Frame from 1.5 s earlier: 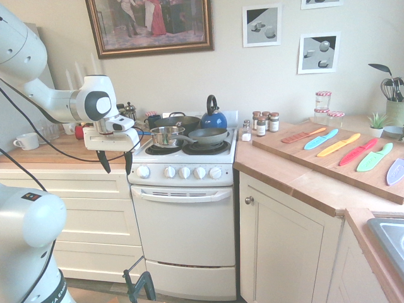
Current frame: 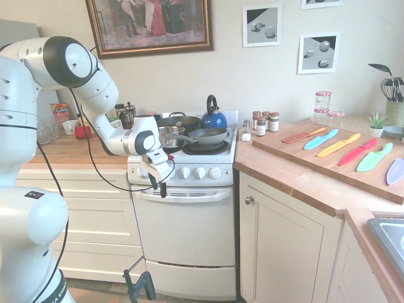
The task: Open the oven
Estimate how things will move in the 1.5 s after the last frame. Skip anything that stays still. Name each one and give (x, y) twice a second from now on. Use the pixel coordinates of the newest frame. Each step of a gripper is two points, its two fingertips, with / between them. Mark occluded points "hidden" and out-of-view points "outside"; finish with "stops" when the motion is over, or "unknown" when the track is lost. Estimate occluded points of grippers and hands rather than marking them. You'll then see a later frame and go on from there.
white oven door: (185, 225) (185, 225) (184, 227) (181, 234)
robot gripper: (155, 189)/(163, 197) (162, 196)/(168, 205) (161, 203)/(167, 215) (155, 223)/(161, 237)

